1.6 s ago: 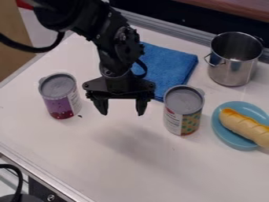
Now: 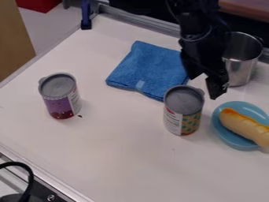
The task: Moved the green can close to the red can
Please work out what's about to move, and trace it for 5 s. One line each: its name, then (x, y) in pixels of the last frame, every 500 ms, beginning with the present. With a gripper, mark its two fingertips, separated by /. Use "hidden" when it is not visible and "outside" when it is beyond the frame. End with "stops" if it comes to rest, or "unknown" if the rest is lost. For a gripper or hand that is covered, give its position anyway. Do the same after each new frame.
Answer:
green and yellow patterned can: (183, 110) (183, 110) (175, 112) (154, 116) (133, 121) (106, 125) (75, 128) (62, 129) (59, 129) stops
black robot gripper: (192, 79)/(213, 99) (197, 83)/(217, 104) (190, 89)/(209, 109) (167, 95)/(182, 116) (144, 101)/(156, 123) (117, 107)/(126, 129) (89, 112)/(94, 135) (81, 108)/(87, 130) (98, 97)/(112, 116) (114, 81)/(136, 96) (119, 63)/(144, 72)

